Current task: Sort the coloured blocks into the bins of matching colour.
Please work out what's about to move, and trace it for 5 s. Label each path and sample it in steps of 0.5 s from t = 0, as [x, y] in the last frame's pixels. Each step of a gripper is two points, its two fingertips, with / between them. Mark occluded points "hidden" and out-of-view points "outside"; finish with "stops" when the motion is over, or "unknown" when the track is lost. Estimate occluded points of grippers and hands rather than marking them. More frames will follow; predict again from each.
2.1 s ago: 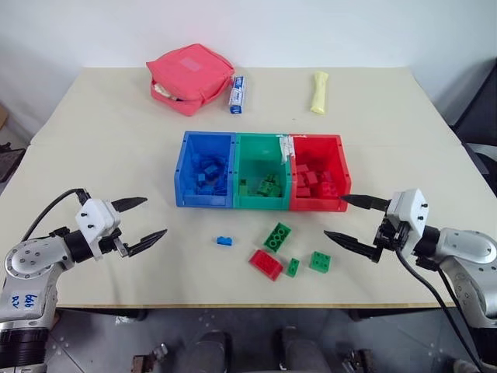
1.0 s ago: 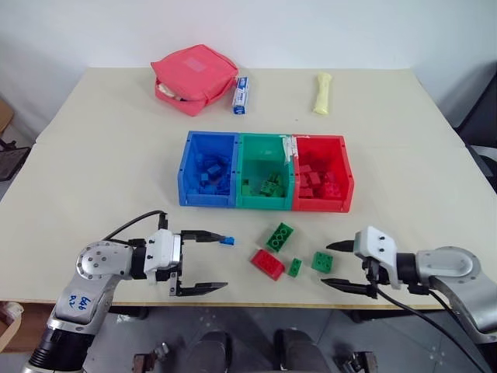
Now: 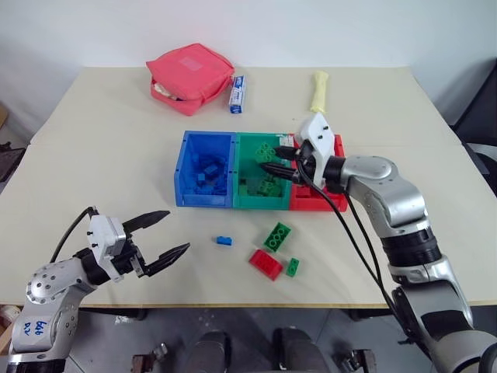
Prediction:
square green block: [265, 153] [252, 162] [249, 159] stops
small green block: [293, 267] [292, 267] [290, 266] [283, 239] [274, 205] [266, 165] [263, 167] [261, 167] stops
long green block: [277, 237] [276, 237] [275, 236] [275, 236] [275, 236] [275, 236] [277, 237] [276, 237] [273, 237] [275, 238] [267, 207]
red block: [266, 265] [264, 264] [263, 263] [263, 263] [263, 263] [264, 264] [266, 265] [264, 265] [262, 264] [261, 267] [258, 272]
left gripper: [170, 212]/[190, 244] [195, 228]/[204, 266] [221, 244]/[221, 288] [207, 232]/[214, 271] [189, 219]/[204, 252] [164, 214]/[188, 241] [173, 217]/[193, 248] [210, 216]/[215, 256] [199, 223]/[206, 261] [191, 228]/[200, 265] [176, 219]/[193, 252]
right gripper: [273, 150]/[259, 165] [322, 197]/[310, 223] [367, 247]/[358, 282] [331, 225]/[321, 254] [296, 199]/[284, 219] [271, 156]/[256, 173] [288, 167]/[273, 198] [357, 234]/[349, 270] [302, 226]/[304, 262] [269, 226]/[276, 254] [271, 199]/[269, 218]

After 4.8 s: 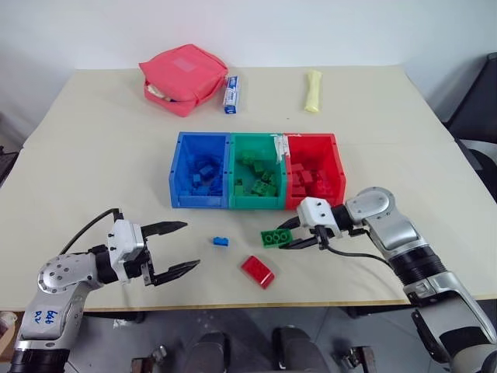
long green block: [276, 238] [254, 161] [252, 173] stops
red block: [258, 272] [258, 272] [258, 272] [258, 272] [258, 272] [263, 263] [272, 229] [328, 149] [318, 164] stops
left gripper: [188, 224]/[200, 260] [158, 211]/[181, 239] [169, 207]/[189, 238] [205, 212]/[212, 250] [197, 225]/[202, 264] [202, 227]/[207, 267] [212, 225]/[219, 267] [207, 200]/[224, 232] [185, 194]/[202, 222] [161, 219]/[172, 253] [211, 232]/[215, 261]
right gripper: [276, 228]/[279, 247] [263, 155]/[253, 173] [287, 165]/[274, 196] [366, 224]/[351, 257] [284, 244]/[278, 282] [278, 246]/[271, 273] [279, 225]/[269, 239] [336, 143]/[321, 155] [337, 169]/[318, 200] [327, 229]/[321, 271] [313, 238]/[307, 280]

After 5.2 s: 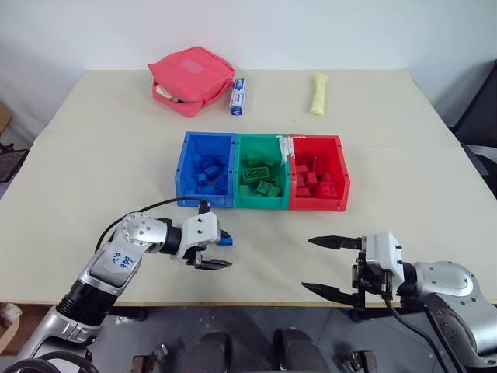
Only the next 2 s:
small blue block: [224, 241] [219, 240] [201, 168] [208, 169] [208, 169]
left gripper: [231, 237]/[232, 264] [222, 236]/[224, 243] [200, 163]/[208, 169] [190, 165]/[201, 176] [158, 176]/[174, 195]
right gripper: [308, 241]/[301, 284] [308, 232]/[299, 273] [306, 188]/[285, 222] [305, 187]/[286, 221] [303, 197]/[289, 235]

